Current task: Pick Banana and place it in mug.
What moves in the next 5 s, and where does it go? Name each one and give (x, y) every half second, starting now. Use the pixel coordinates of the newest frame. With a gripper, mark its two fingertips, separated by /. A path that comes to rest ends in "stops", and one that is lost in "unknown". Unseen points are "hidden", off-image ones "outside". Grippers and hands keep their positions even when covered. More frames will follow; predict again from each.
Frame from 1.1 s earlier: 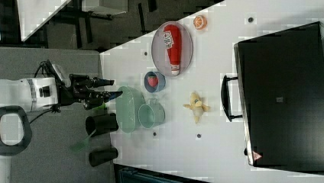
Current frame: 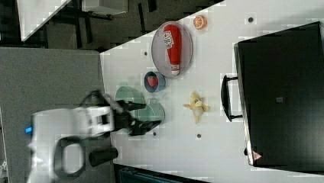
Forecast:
yellow peeled plush banana: (196, 107) (196, 107) (196, 107) (195, 106) (190, 106) (171, 104) (151, 109) (133, 118) (124, 122) (137, 116) (146, 114)
black two-finger robot gripper: (145, 106)/(161, 122) (167, 107)/(180, 117) (189, 109)/(199, 113) (200, 110)/(207, 110) (195, 110)/(200, 110) (177, 109)/(181, 109) (157, 116)/(160, 116) (138, 125)/(142, 124) (129, 129)/(132, 128) (141, 123)/(144, 122) (148, 121)/(151, 121)

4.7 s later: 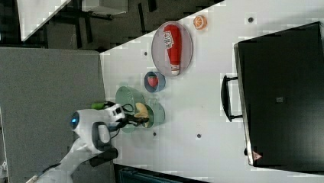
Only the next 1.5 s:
yellow peeled plush banana: (142, 114) (148, 115) stops
black two-finger robot gripper: (146, 120)/(149, 120) (148, 121)/(152, 123) (120, 124)/(126, 128) (104, 125)/(111, 131)

